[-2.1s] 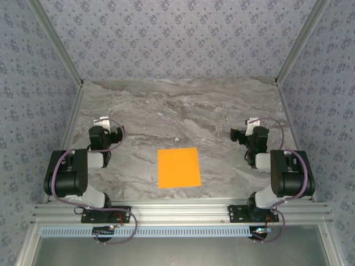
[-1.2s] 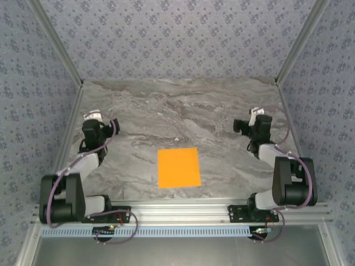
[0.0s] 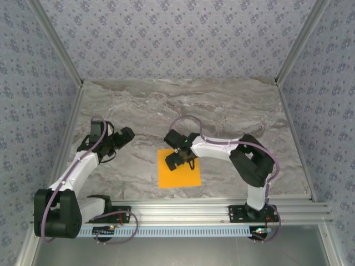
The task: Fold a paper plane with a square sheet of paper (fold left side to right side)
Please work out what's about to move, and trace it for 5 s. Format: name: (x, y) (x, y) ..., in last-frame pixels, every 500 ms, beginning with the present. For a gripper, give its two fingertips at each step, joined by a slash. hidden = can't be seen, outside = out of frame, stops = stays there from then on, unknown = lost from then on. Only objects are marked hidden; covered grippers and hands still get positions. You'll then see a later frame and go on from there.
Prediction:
orange sheet of paper: (179, 167) (181, 158) (183, 151) (183, 151) (182, 151) (180, 150) (179, 150) (180, 145) (174, 129) (171, 127) (175, 145)
robot's left gripper: (118, 146)/(131, 135) (118, 147)/(131, 136) (141, 147)/(153, 138) (167, 153)/(180, 146) (169, 155)/(181, 148) (169, 155)/(182, 148) (167, 153)/(180, 147) (151, 142)/(160, 133) (153, 127)/(158, 125) (162, 126)/(162, 126) (166, 139)/(167, 139)
robot's right gripper: (173, 164)/(190, 155) (173, 152)/(190, 146) (175, 139)/(193, 135) (184, 133)/(202, 130) (182, 139)/(200, 136) (181, 142)/(196, 140) (181, 145)/(187, 144) (180, 140)/(182, 140) (176, 126)/(177, 126) (177, 122)/(179, 121) (193, 129)/(200, 129)

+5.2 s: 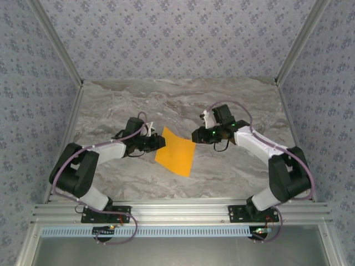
orange sheet of paper: (176, 152) (175, 152) (181, 154) stops
robot's left gripper: (166, 144)/(167, 144) (166, 144)/(167, 143) (175, 145)/(181, 142) (179, 146)/(183, 144) (179, 147)/(183, 145) (176, 147)/(182, 144) (174, 148)/(182, 146) (174, 151)/(181, 150) stops
robot's right gripper: (191, 140)/(194, 140) (188, 151)/(189, 152) (188, 151)/(189, 151) (190, 139)/(195, 141) (185, 141)/(189, 143) (188, 143)/(188, 143) (191, 146)/(192, 146) (193, 143)/(197, 144) (200, 139)/(206, 140) stops

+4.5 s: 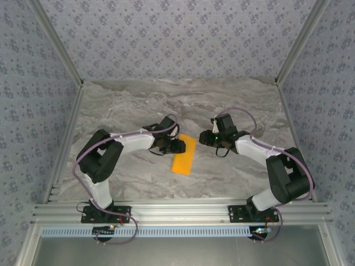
robot's left gripper: (174, 151)/(183, 151) (175, 151)/(183, 151) (174, 151)/(183, 151) (175, 151)/(183, 151) (175, 151)/(183, 152) (174, 151)/(183, 152) (174, 142)/(184, 142) (184, 149)/(189, 149) (180, 155)/(185, 155) (171, 156)/(176, 155) (177, 151)/(181, 150)
robot's right gripper: (200, 139)/(206, 140) (200, 139)/(206, 140) (199, 140)/(205, 141) (198, 142)/(203, 143) (194, 148)/(195, 148) (192, 150)/(193, 150) stops

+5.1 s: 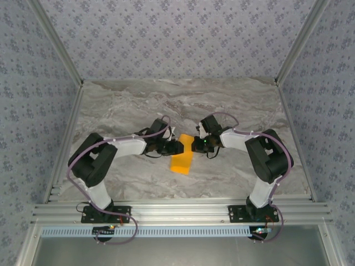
robot's left gripper: (179, 152)/(183, 151) (179, 156)/(183, 156) (179, 156)/(183, 156) (178, 160)/(182, 160) (170, 174)/(174, 173) (175, 158)/(180, 158) (177, 161)/(182, 161) (178, 161)/(182, 161) (178, 161)/(182, 160) (179, 148)/(183, 147) (180, 147)/(185, 146)
robot's right gripper: (192, 151)/(193, 151) (191, 149)/(191, 149) (182, 139)/(182, 140) (182, 143)/(183, 143) (182, 144)/(183, 144) (182, 144)/(182, 144) (181, 142)/(184, 142) (188, 150)/(189, 151) (187, 169)/(188, 169) stops

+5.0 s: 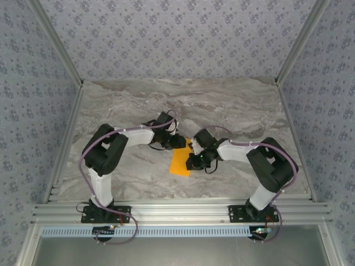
orange sheet of paper: (182, 157) (182, 156) (182, 155) (186, 156) (188, 156) stops
robot's left gripper: (180, 147)/(185, 146) (181, 146)/(185, 145) (181, 136)/(185, 135) (171, 128)/(176, 127) (176, 138)/(181, 137) (180, 146)/(185, 145) (181, 146)/(185, 145) (180, 146)/(185, 145) (182, 149)/(191, 152) (189, 163)/(201, 172) (186, 161)/(197, 170)
robot's right gripper: (187, 170)/(188, 170) (188, 170)/(188, 170) (187, 168)/(188, 168) (191, 168)/(192, 168) (197, 157)/(204, 157) (199, 153)/(206, 155) (195, 154)/(200, 157) (193, 153)/(197, 155) (190, 144)/(193, 146) stops

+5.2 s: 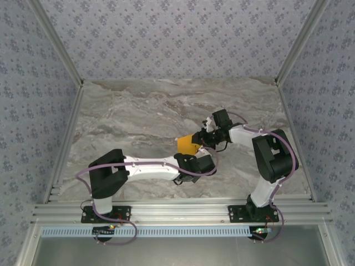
robot's left gripper: (188, 163)/(195, 168) (192, 165)/(193, 166) (189, 162)/(190, 163) (185, 160)/(186, 160) (183, 160)/(184, 160) stops
robot's right gripper: (190, 144)/(193, 146) (190, 144)/(193, 146) (191, 135)/(197, 139) (198, 152)/(200, 153) (196, 166)/(197, 167) (197, 170)/(198, 170) stops

